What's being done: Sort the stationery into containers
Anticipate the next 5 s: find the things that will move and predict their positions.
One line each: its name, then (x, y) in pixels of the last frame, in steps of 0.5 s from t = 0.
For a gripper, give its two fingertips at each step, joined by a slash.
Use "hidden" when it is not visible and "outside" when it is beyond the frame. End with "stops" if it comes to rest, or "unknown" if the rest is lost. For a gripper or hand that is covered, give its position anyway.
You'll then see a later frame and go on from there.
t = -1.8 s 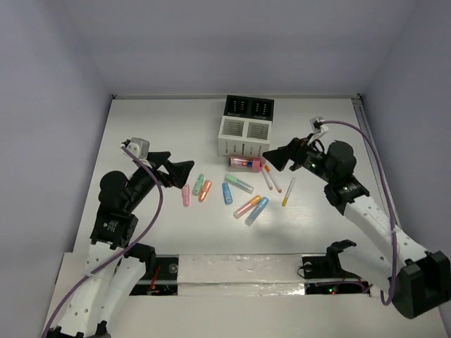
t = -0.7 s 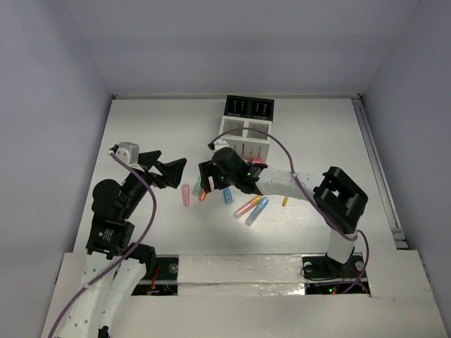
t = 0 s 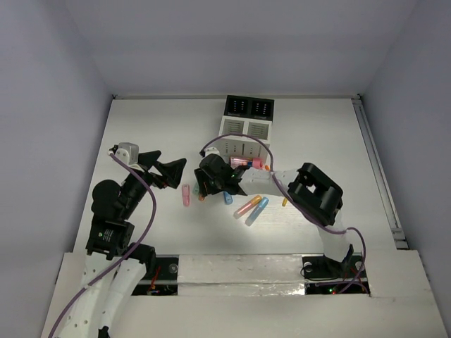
small orange correction tape: (205, 191) (207, 192) (210, 192) (211, 175) (221, 127) (237, 96) hidden hidden hidden hidden hidden
robot's right gripper: (202, 189)/(215, 185) (205, 187)/(215, 182) (208, 186)/(214, 183) (207, 179)/(213, 177) (222, 103)/(229, 103) (240, 74)/(246, 74) (242, 81)/(248, 81) (236, 86)/(250, 85) (200, 148)/(203, 147) (196, 181)/(209, 177) (197, 179)/(206, 177)

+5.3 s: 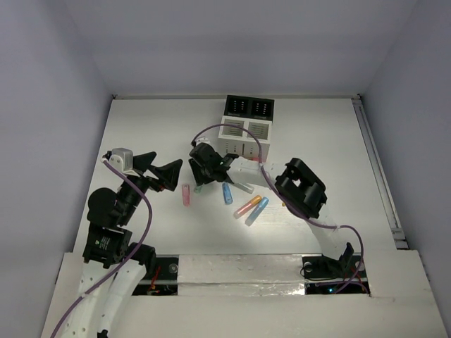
small green correction tape: (199, 183) (206, 187) (215, 166) (232, 113) (245, 91) (242, 98) hidden hidden hidden hidden hidden
small pink correction tape: (186, 195) (186, 195) (186, 195) (186, 195) (186, 195) (186, 195) (186, 195) (186, 195) (186, 195) (190, 195) (201, 194)
robot's left gripper: (156, 152)/(182, 159) (156, 152)/(182, 159) (144, 152)/(171, 154) (145, 152)/(172, 154) (146, 152)/(173, 154) (147, 152)/(174, 155) (146, 152)/(173, 154) (143, 152)/(170, 154) stops
robot's right gripper: (199, 179)/(208, 176) (200, 182)/(210, 177) (210, 181)/(214, 180) (229, 97)/(234, 96) (241, 83)/(246, 83) (239, 88)/(244, 88) (233, 88)/(246, 87) (178, 171)/(191, 163) (180, 191)/(192, 184) (188, 188)/(195, 184) (198, 184)/(203, 181)

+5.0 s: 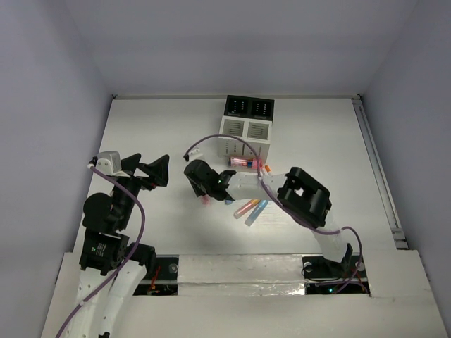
small pink correction tape: (201, 194) (233, 115) (236, 100) (237, 101) hidden hidden hidden hidden hidden hidden hidden
small blue correction tape: (227, 193) (227, 193) (227, 193) (227, 193) (227, 193) (227, 193) (227, 192) (225, 192) (230, 155) (240, 93) (241, 85)
robot's right gripper: (198, 184)/(203, 181) (229, 104)/(236, 103) (237, 91)/(243, 91) (237, 88)/(243, 87) (235, 93)/(247, 91) (211, 152)/(221, 147) (225, 189)/(235, 185) (222, 192)/(230, 188) (218, 188)/(223, 186) (233, 96)/(238, 95) (237, 91)/(242, 91)

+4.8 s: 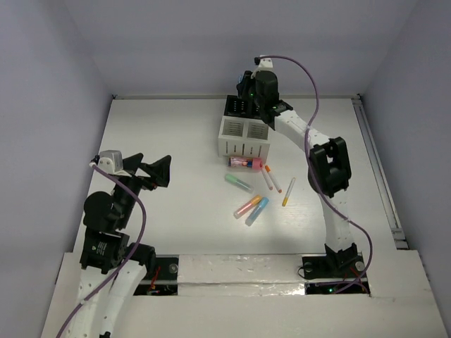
small blue correction tape: (242, 82) (239, 90) (234, 103) hidden hidden hidden hidden hidden hidden hidden hidden
robot's left gripper: (143, 153)/(170, 155) (146, 150)/(172, 152) (151, 149)/(176, 153) (163, 149)/(187, 153) (216, 173)/(237, 179) (221, 178)/(242, 177) (225, 177)/(243, 175) (228, 177)/(241, 176) (225, 178)/(233, 177) (221, 179)/(225, 179) (216, 157)/(220, 156)
robot's right gripper: (238, 86)/(243, 86) (237, 93)/(242, 93) (234, 96)/(243, 96) (247, 97)/(258, 97) (278, 143)/(289, 144) (281, 159)/(291, 159) (277, 162)/(286, 162) stops

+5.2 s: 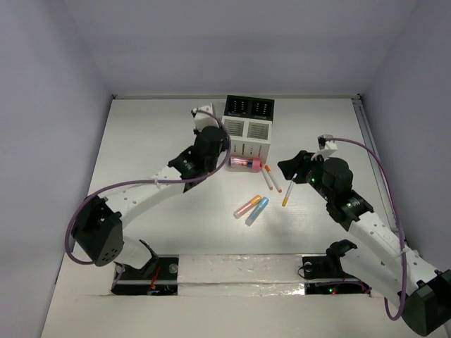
green highlighter: hidden hidden (264, 101) hidden hidden (255, 113) stops
orange highlighter: (247, 206) (247, 206) (247, 206) (247, 206) (247, 206) (247, 206) (247, 206) (247, 206) (247, 205) (247, 202) (253, 152)
robot's left gripper: (220, 132)/(224, 131) (255, 88)/(260, 88) (263, 90)/(267, 90) (261, 89)/(265, 89) (253, 95)/(269, 97) (236, 83)/(252, 85) (235, 182)/(248, 187) (241, 195)/(254, 202) (244, 195)/(255, 202) (243, 193)/(247, 195) (246, 133)/(251, 134)

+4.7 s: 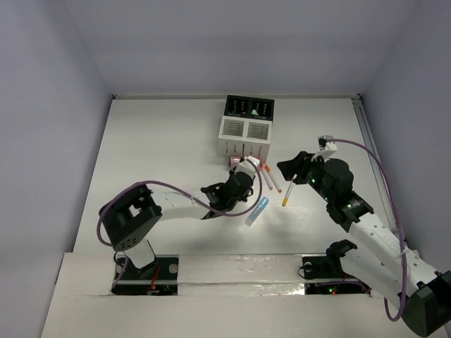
orange highlighter: (245, 192) (258, 125) (267, 90) (265, 88) hidden hidden (256, 110) stops
blue highlighter: (257, 211) (257, 211) (257, 211) (257, 211) (257, 211) (257, 211) (257, 211) (257, 211) (257, 211) (259, 209) (257, 176)
robot's left gripper: (241, 182)/(246, 184) (254, 102)/(259, 102) (268, 83)/(273, 84) (261, 80)/(266, 80) (262, 87)/(266, 88) (253, 93)/(268, 94) (246, 86)/(259, 89) (247, 177)/(258, 182) (255, 192)/(266, 200) (260, 195)/(269, 202) (256, 187)/(260, 190)
robot's right gripper: (277, 163)/(286, 163) (276, 164)/(285, 164) (275, 164)/(284, 164) (275, 165)/(284, 165) (275, 164)/(284, 164) (275, 164)/(284, 164) (276, 164)/(285, 163) (283, 160)/(291, 160) (285, 159)/(295, 160) stops

